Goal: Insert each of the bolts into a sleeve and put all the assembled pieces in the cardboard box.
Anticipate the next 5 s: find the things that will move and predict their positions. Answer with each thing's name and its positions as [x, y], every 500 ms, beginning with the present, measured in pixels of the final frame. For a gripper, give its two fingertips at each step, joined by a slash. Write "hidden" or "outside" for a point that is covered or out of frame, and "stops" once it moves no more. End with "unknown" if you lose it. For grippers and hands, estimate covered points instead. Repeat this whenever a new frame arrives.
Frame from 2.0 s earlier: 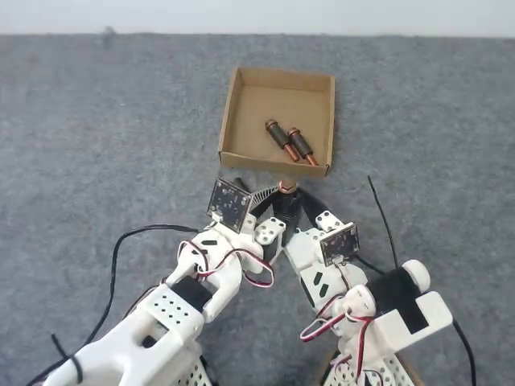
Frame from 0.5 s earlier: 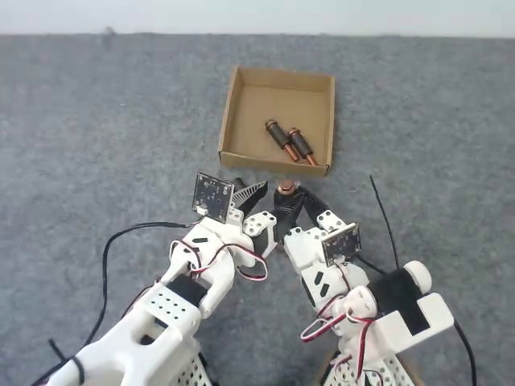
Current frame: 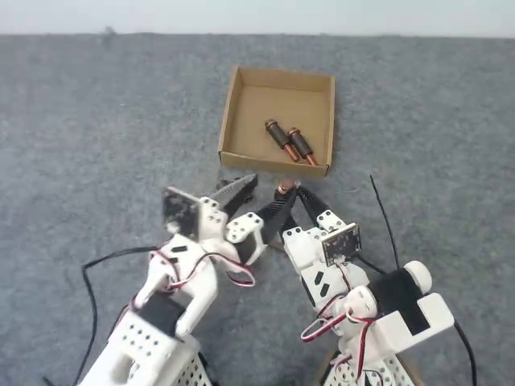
copper bolt: [286, 192] [290, 193] [290, 193] [296, 190] [343, 166] [336, 143] [334, 133] [332, 125] hidden hidden hidden
black sleeve: [285, 195] [290, 197] [290, 197] [296, 195] [343, 169] [337, 144] [334, 129] [332, 118] hidden hidden hidden
left gripper: [257, 175]/[296, 188] [187, 166]/[227, 167] [131, 194]/[168, 180] [126, 214]/[139, 209] [123, 228]/[133, 223] [109, 236]/[117, 230] stops
right gripper: [277, 192]/[298, 187] [281, 191]/[301, 186] [281, 191]/[301, 186] [286, 188]/[307, 184] [334, 163]/[356, 161] [328, 138]/[348, 138] [325, 126]/[344, 125] [317, 117]/[335, 114] [301, 119]/[318, 114] [298, 126]/[316, 121] [289, 130]/[312, 124]

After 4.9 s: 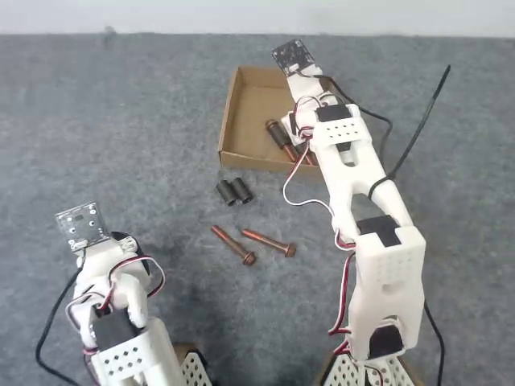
right gripper: [295, 126]/[317, 121] [269, 146]/[291, 137] [244, 165]/[265, 153] [229, 181]/[249, 167] [230, 190]/[249, 178] [233, 195]/[249, 187] [234, 194]/[249, 187] [258, 186]/[273, 179] [298, 193]/[313, 188] [361, 222]/[376, 222] [414, 248]/[430, 252]

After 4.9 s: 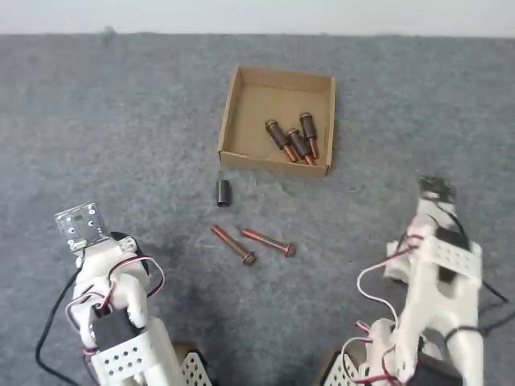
copper bolt: [270, 243] [270, 243] [270, 243] [270, 243] [270, 243] hidden hidden hidden hidden [275, 222] hidden
left gripper: [109, 238]/[117, 232] [127, 228]/[138, 223] [166, 232]/[178, 234] [210, 239]/[223, 250] [248, 245]/[260, 262] [259, 241]/[266, 259] [269, 238]/[271, 256] [278, 239]/[276, 251] [270, 218]/[270, 227] [270, 214]/[270, 224] [269, 217]/[273, 225]
right gripper: [411, 246]/[427, 249] [427, 258]/[442, 263] stops

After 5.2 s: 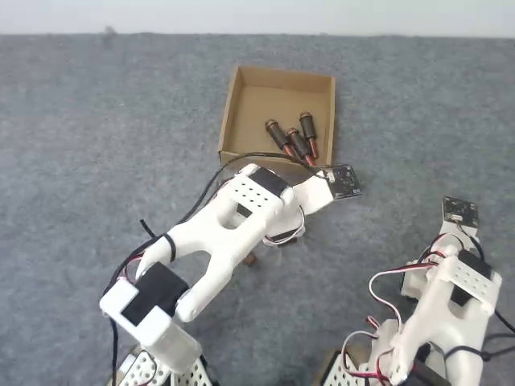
left gripper: [267, 218]/[274, 224] [266, 217]/[274, 223] [267, 221]/[277, 226] [271, 219]/[283, 226] [277, 215]/[290, 224] [283, 213]/[293, 221] [285, 207]/[294, 215] [272, 196]/[281, 203] [225, 180]/[235, 185] [155, 178]/[166, 180] [134, 195]/[145, 194]
right gripper: [430, 261]/[445, 265] [430, 261]/[445, 265] [430, 261]/[445, 265] [430, 261]/[445, 265] [429, 261]/[445, 265] [429, 261]/[444, 265] [429, 261]/[444, 265] [429, 261]/[444, 265] [429, 261]/[444, 265] [425, 258]/[441, 262] [389, 228]/[405, 227]

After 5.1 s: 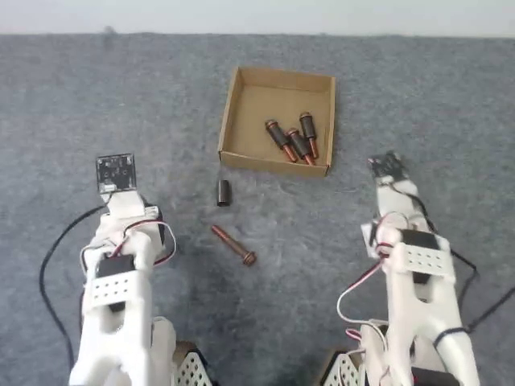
black sleeve: hidden hidden hidden [307, 106] [282, 140] [267, 181] [269, 195] [271, 196] stops
copper bolt: hidden hidden hidden hidden hidden hidden hidden hidden [154, 146] [202, 123] [256, 142]
left gripper: [133, 199]/[144, 198] [131, 200]/[142, 199] [131, 201]/[142, 199] [131, 201]/[142, 199] [131, 201]/[142, 199] [131, 201]/[142, 199] [135, 187]/[146, 186] [140, 165]/[153, 163] [146, 142]/[159, 141] [194, 119]/[208, 117] [249, 136]/[264, 138]
right gripper: [380, 220]/[397, 218] [348, 172]/[365, 167] [323, 139]/[341, 136] [298, 106]/[317, 105] [272, 140]/[292, 138] [257, 183]/[279, 177] [260, 197]/[280, 190] [262, 197]/[282, 191] stops

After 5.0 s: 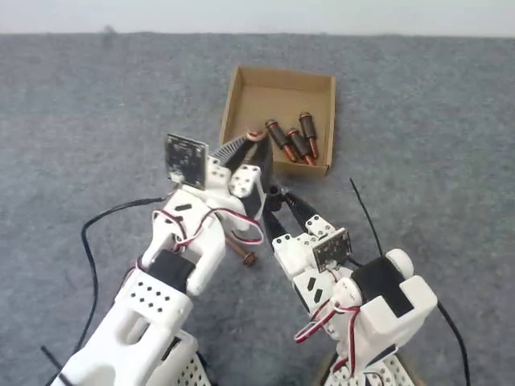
copper bolt: [256, 142] [264, 151] [268, 159] [267, 161] [267, 160] [266, 167] [267, 176] [274, 185] [272, 186] [271, 190] [274, 193]
left gripper: [249, 136]/[264, 138] [257, 144]/[272, 147] [261, 152]/[276, 155] [260, 156]/[275, 159] [259, 155]/[275, 157] [258, 162]/[273, 165] [259, 170]/[273, 174] [266, 179]/[280, 183] [265, 180]/[278, 184] [264, 184]/[294, 196] [266, 188]/[290, 198]

